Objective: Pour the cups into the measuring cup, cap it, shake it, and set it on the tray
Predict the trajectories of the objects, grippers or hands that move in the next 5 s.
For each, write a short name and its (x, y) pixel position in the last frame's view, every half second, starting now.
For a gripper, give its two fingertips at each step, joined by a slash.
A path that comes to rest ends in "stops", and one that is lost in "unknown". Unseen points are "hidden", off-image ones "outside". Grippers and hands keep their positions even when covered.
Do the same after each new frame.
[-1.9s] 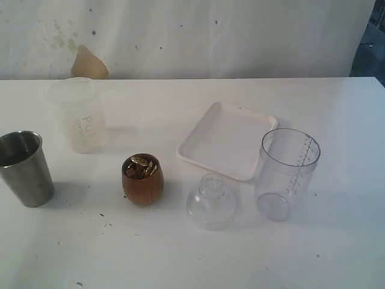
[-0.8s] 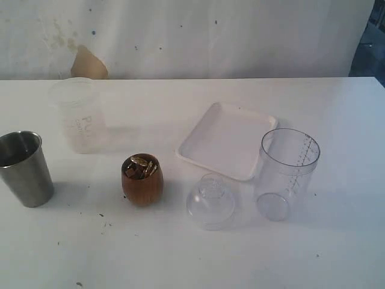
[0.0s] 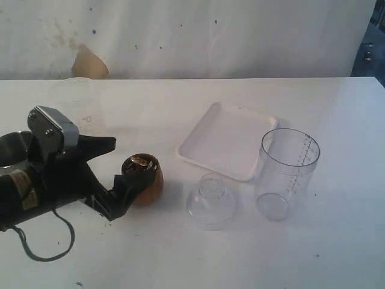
brown wooden cup: (143, 179) (143, 179) (142, 178) (151, 157) (166, 124) (181, 90) (228, 82) (276, 92) (281, 79) (286, 101) (286, 102)
gold coins and brown pieces: (141, 169) (141, 169) (141, 167) (149, 146) (165, 113) (180, 79) (229, 72) (279, 84) (285, 72) (291, 98) (289, 103)
robot's left gripper: (115, 144)/(152, 175) (122, 158)/(157, 187) (132, 155)/(164, 184) (138, 164)/(162, 188) (140, 147)/(164, 172) (175, 86)/(200, 109) (239, 78)/(264, 106) (270, 78)/(288, 115) (275, 64)/(290, 105) (286, 77)/(288, 123) (289, 77)/(282, 123)

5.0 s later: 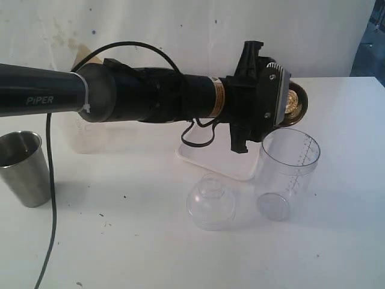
brown wooden cup: (286, 102) (290, 102) (292, 101) (291, 99) (291, 96) (292, 97) (292, 98) (295, 100) (296, 98) (294, 90) (294, 94)
gold coins and brown pieces: (289, 103) (293, 108) (295, 113) (295, 117) (295, 122) (285, 163) (276, 203) (276, 203) (276, 203) (277, 201) (278, 199)
robot's left gripper: (289, 77)/(282, 123) (301, 77)/(289, 123) (302, 72)/(287, 117) (303, 72)/(287, 116) (305, 68)/(286, 110) (307, 69)/(289, 110) (311, 69)/(287, 106) (320, 73)/(291, 104) (320, 76)/(288, 102) (315, 57)/(288, 88) (320, 60)/(288, 85)

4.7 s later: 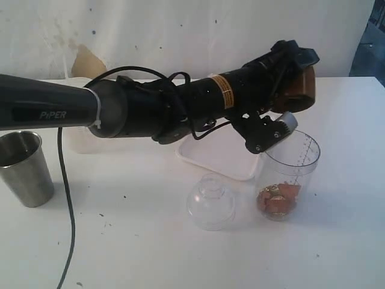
brown wooden cup: (294, 87) (295, 99) (294, 88) (282, 59) (267, 57) hidden hidden hidden (9, 114) (17, 121) (25, 128)
robot's left gripper: (316, 57)/(286, 85) (320, 73)/(288, 97) (317, 59)/(293, 92) (269, 46)/(296, 85) (213, 16)/(250, 40) outside outside outside (6, 114)/(36, 117) (20, 120)/(49, 125) (19, 116)/(52, 122)

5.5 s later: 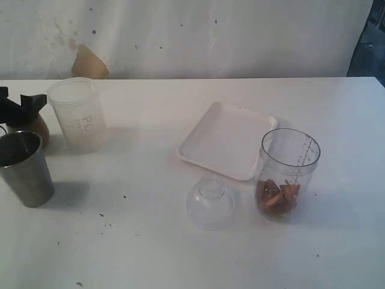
robot's left gripper: (11, 88)/(46, 96) outside/(22, 49) outside/(6, 40) outside/(6, 91) outside/(28, 112) outside/(24, 139) outside/(39, 166) (4, 171)/(49, 174) (19, 166)/(60, 171) (24, 162)/(63, 168) (25, 155)/(64, 162)

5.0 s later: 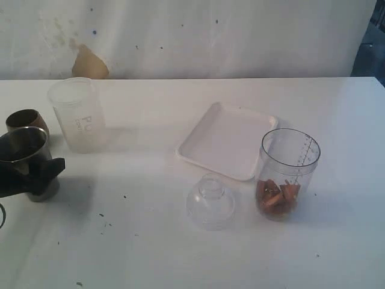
stainless steel cup: (29, 163) (29, 163) (34, 160) (40, 156) (85, 138) (133, 121) (185, 110) (237, 99) (265, 89) (281, 88) (282, 90)
robot's left gripper: (25, 154)/(64, 160) (22, 156)/(62, 165) (35, 158)/(62, 167) (45, 148)/(70, 158) (92, 139)/(114, 154) (137, 110)/(160, 128) (203, 80)/(228, 103) (242, 89)/(264, 116) (261, 78)/(282, 110) (274, 76)/(292, 113) (277, 73)/(288, 115)

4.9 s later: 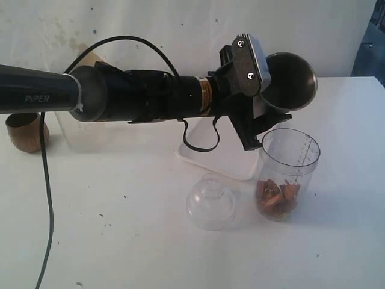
stainless steel cup: (282, 90) (282, 93) (282, 95) (283, 97) (282, 96) (279, 97) (278, 92) (277, 93) (277, 95) (278, 89) (277, 75)
gold coins and brown pieces: (277, 198) (277, 198) (277, 198) (277, 198) (277, 198) (277, 198) (277, 198) (278, 196) (278, 194) (278, 190) (279, 187)
robot's left gripper: (276, 74)/(289, 115) (279, 72)/(286, 116) (281, 71)/(284, 116) (282, 71)/(282, 116) (282, 69)/(281, 114) (279, 70)/(276, 114) (279, 63)/(275, 107) (279, 62)/(274, 105) (284, 62)/(270, 103) (282, 60)/(272, 103) (268, 64)/(286, 101)

